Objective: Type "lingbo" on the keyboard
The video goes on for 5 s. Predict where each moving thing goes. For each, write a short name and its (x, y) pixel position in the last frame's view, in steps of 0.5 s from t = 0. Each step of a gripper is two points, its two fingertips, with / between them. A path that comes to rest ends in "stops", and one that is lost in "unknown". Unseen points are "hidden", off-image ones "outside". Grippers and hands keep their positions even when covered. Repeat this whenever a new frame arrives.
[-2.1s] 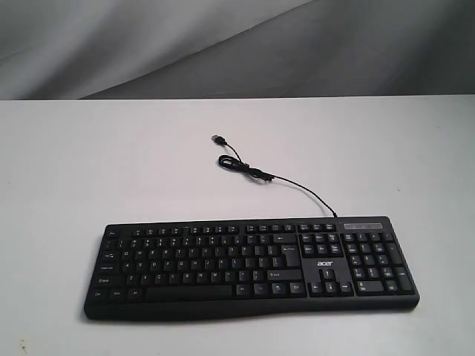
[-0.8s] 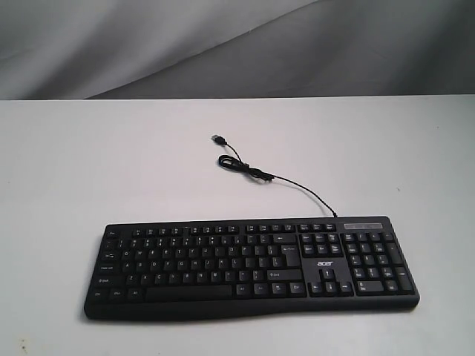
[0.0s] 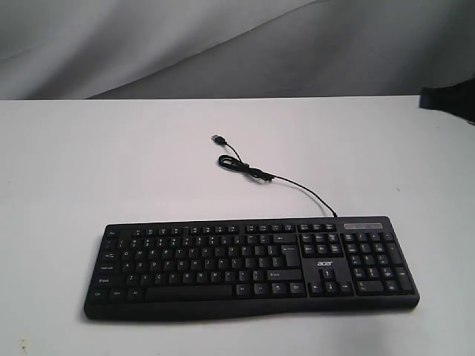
robot's right gripper: (460, 93)/(460, 93) (347, 105)/(347, 105) (259, 167)/(259, 167) (211, 239)/(211, 239) (216, 247)/(216, 247) (228, 250)/(228, 250) (230, 262)/(230, 262) (229, 266)/(229, 266) (219, 244)/(219, 244) (212, 245)/(212, 245) (212, 245)/(212, 245)

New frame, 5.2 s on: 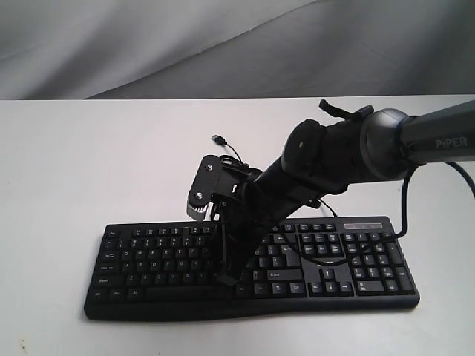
robot's right gripper: (212, 249)/(212, 249) (212, 250)/(212, 250) (213, 252)/(213, 252) (204, 249)/(204, 249) (187, 271)/(187, 271) (192, 273)/(192, 273) (194, 278)/(194, 278) (191, 270)/(191, 270) (175, 259)/(175, 259) (173, 258)/(173, 258) (174, 262)/(174, 262)

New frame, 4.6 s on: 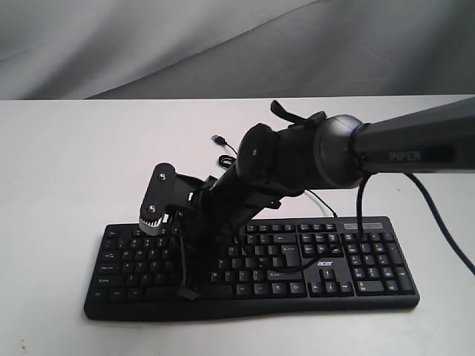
robot's right gripper: (173, 258)/(173, 258) (174, 262)/(174, 262) (174, 259)/(174, 259) (179, 269)/(179, 269) (180, 270)/(180, 270) (178, 275)/(178, 275) (180, 278)/(180, 278) (203, 240)/(203, 240) (225, 245)/(225, 245) (226, 248)/(226, 248) (226, 250)/(226, 250)

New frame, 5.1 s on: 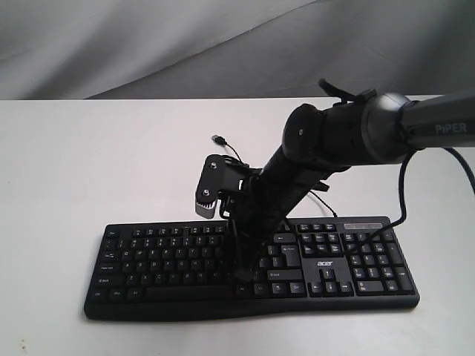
robot's right gripper: (226, 250)/(226, 250) (223, 238)/(223, 238) (221, 93)/(221, 93) (238, 16)/(238, 16) outside outside outside outside outside stops

